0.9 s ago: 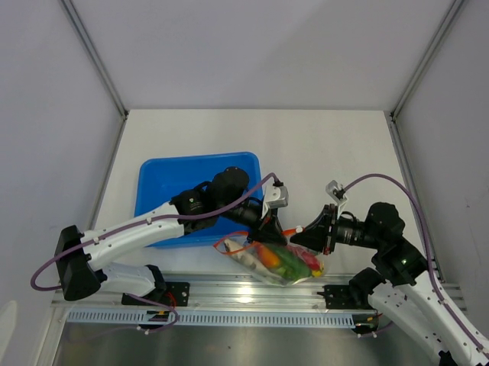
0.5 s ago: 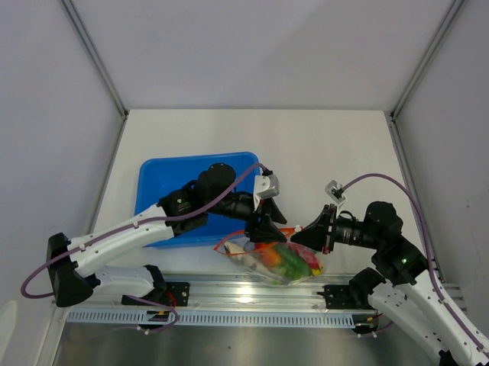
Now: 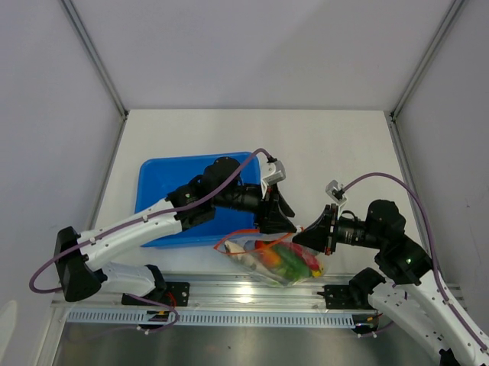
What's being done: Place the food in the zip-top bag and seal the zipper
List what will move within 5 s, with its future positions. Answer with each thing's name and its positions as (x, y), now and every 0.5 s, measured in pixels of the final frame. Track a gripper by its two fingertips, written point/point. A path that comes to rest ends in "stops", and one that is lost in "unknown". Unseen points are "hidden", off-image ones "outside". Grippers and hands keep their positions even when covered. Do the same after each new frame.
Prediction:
robot's left gripper: (295, 216)/(297, 229) (298, 219)/(298, 226) (299, 222)/(300, 228) (299, 225)/(299, 225) (298, 225)/(298, 225) (294, 226)/(294, 226) (289, 230)/(289, 230) (288, 231)/(288, 231) (276, 235)/(276, 235) (249, 255)/(249, 255) (244, 261)/(244, 261)
robot's right gripper: (292, 238)/(292, 238) (291, 237)/(291, 237) (290, 235)/(290, 235) (291, 232)/(291, 232) (291, 231)/(291, 231) (293, 229)/(293, 229) (288, 234)/(288, 233) (286, 235)/(286, 235) (293, 226)/(293, 226) (298, 219)/(298, 219) (279, 235)/(284, 224)

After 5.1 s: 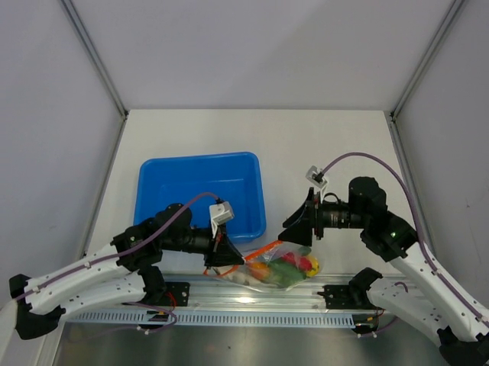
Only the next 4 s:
clear zip-top bag of food with orange zipper: (270, 266) (270, 267) (270, 267) (272, 256) (273, 256) (273, 257) (310, 242) (329, 214) (316, 186)
robot's left gripper: (244, 261)/(244, 261) (248, 260)/(248, 260) (249, 260)/(249, 260) (244, 254)/(244, 254) (232, 262)/(232, 262) (226, 265)/(227, 267) (228, 246)/(238, 266) (233, 241)/(241, 263) (234, 242)/(240, 264)
robot's right gripper: (278, 236)/(283, 225) (272, 258)/(273, 247) (263, 256)/(263, 256) (279, 228)/(279, 228) (286, 229)/(286, 229) (287, 230)/(287, 230) (316, 218)/(316, 218) (318, 186)/(318, 186) (321, 158)/(321, 158)

